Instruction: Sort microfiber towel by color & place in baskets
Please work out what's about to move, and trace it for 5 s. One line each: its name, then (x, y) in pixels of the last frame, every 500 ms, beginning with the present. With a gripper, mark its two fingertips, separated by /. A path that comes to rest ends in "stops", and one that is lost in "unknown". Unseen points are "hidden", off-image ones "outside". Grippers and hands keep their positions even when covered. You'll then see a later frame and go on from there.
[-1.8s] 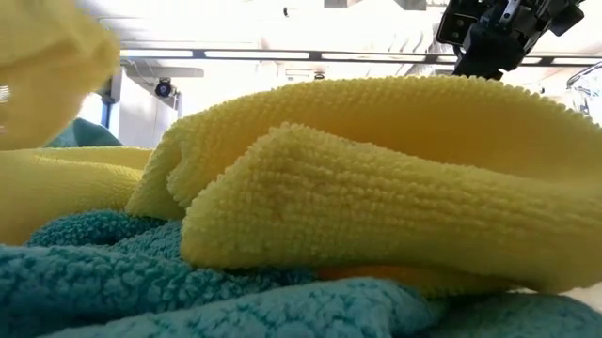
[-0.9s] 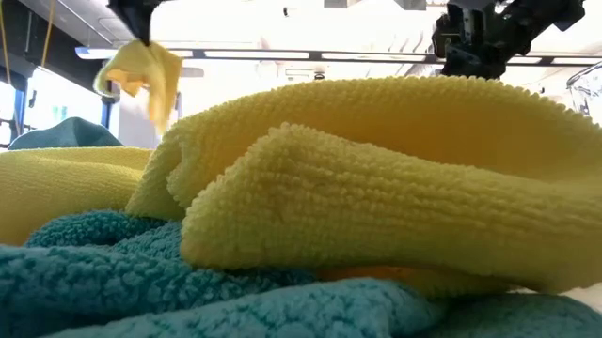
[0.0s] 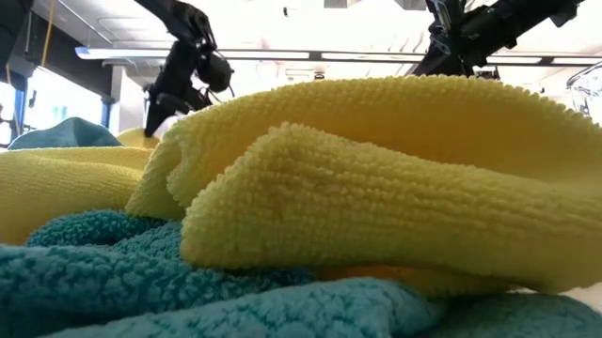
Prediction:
robot's left gripper: (145, 136)/(145, 136) (142, 177)/(142, 177) (127, 188)/(127, 189) (133, 190)/(132, 191) (137, 163)/(139, 166) (170, 115)/(174, 112) (214, 68)/(215, 66) (210, 45)/(210, 45) (173, 42)/(173, 42) (146, 20)/(146, 20) (126, 37)/(126, 37)
robot's right gripper: (404, 87)/(404, 87) (404, 89)/(404, 89) (404, 89)/(404, 89) (403, 89)/(403, 89) (403, 89)/(403, 89) (403, 89)/(403, 89) (403, 88)/(403, 88) (403, 87)/(403, 87) (380, 62)/(380, 62) (342, 102)/(342, 102) (295, 154)/(308, 159)

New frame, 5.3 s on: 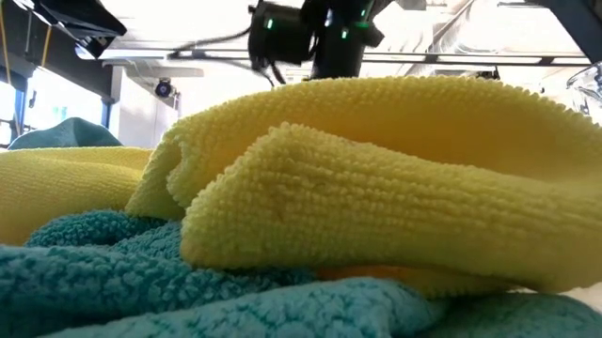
teal microfiber towel: hidden hidden (393, 73) (514, 48) hidden hidden hidden hidden hidden hidden hidden
robot's right gripper: (299, 202)/(317, 203) (317, 232)/(320, 231) (357, 79)/(358, 79) outside outside outside outside outside outside outside (557, 3)/(569, 22)

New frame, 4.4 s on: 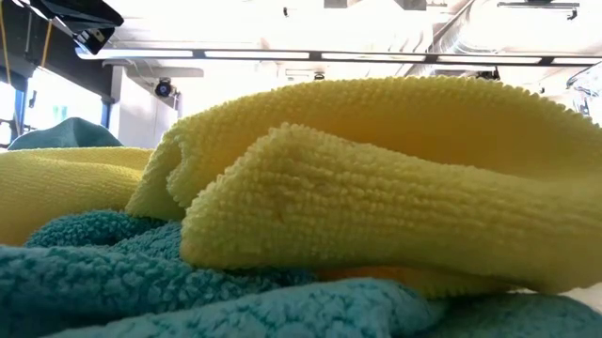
yellow microfiber towel: hidden hidden hidden hidden hidden hidden hidden hidden (231, 94) (189, 114) hidden
robot's left gripper: (122, 24)/(122, 24) (123, 24)/(123, 24) (139, 40)/(136, 29) (204, 47)/(204, 39) (290, 99)/(296, 94) (326, 164)/(334, 163) (324, 206)/(326, 206) (309, 97)/(309, 97) (221, 21)/(221, 21) (194, 54)/(194, 54) (188, 84)/(188, 84)
robot's right gripper: outside outside/(599, 14) (471, 59)/(484, 68) (449, 87)/(456, 100) (471, 92)/(473, 105) stops

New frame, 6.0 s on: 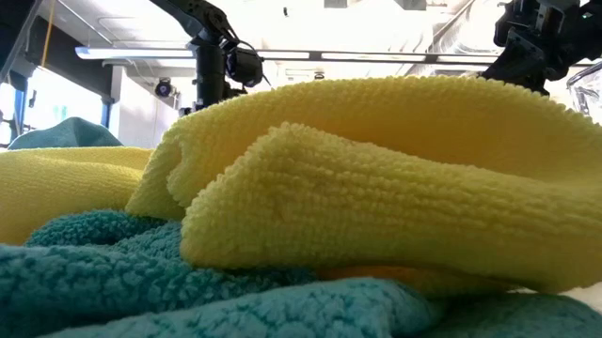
robot's left gripper: (206, 151)/(206, 151) (193, 146)/(193, 146) (206, 185)/(206, 185) (209, 185)/(209, 185) (200, 164)/(202, 163) (162, 156)/(168, 155) (153, 171)/(155, 172) (178, 153)/(178, 153) (171, 183)/(172, 183) (175, 172)/(182, 171) (177, 137)/(184, 135)
robot's right gripper: (471, 90)/(471, 102) (467, 91)/(469, 103) (458, 88)/(464, 100) (457, 88)/(463, 100) (457, 88)/(463, 100) (457, 88)/(463, 100) (457, 88)/(463, 100) (455, 84)/(461, 96) stops

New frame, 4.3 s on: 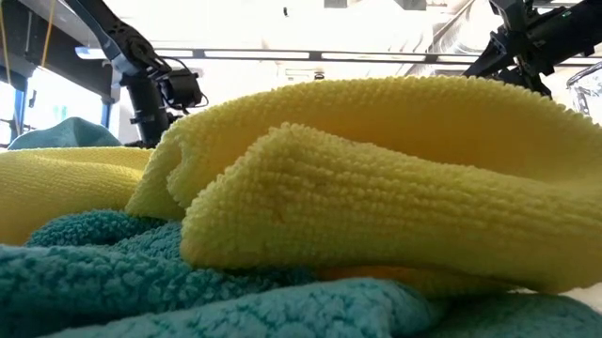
robot's left gripper: (168, 184)/(175, 183) (171, 153)/(178, 152) (199, 112)/(206, 109) (198, 118)/(203, 111) (169, 119)/(172, 114) (124, 113)/(126, 106) (93, 89)/(98, 80) (64, 47)/(65, 46) outside outside outside
robot's right gripper: (455, 84)/(461, 96) (455, 86)/(461, 97) (441, 89)/(445, 97) (382, 99)/(386, 105) (326, 130)/(333, 132) (304, 121)/(313, 125) (338, 134)/(347, 136) (393, 121)/(399, 126) (435, 90)/(439, 104) (439, 89)/(443, 103) (424, 64)/(426, 81)

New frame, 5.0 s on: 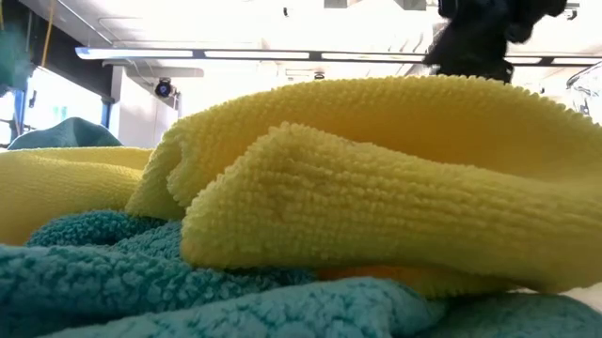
teal microfiber towel: (8, 58) (175, 73) (280, 56) (346, 49) (498, 51) hidden hidden hidden hidden hidden hidden
robot's right gripper: (424, 64)/(426, 81) outside outside outside/(311, 4) outside outside outside outside outside outside outside

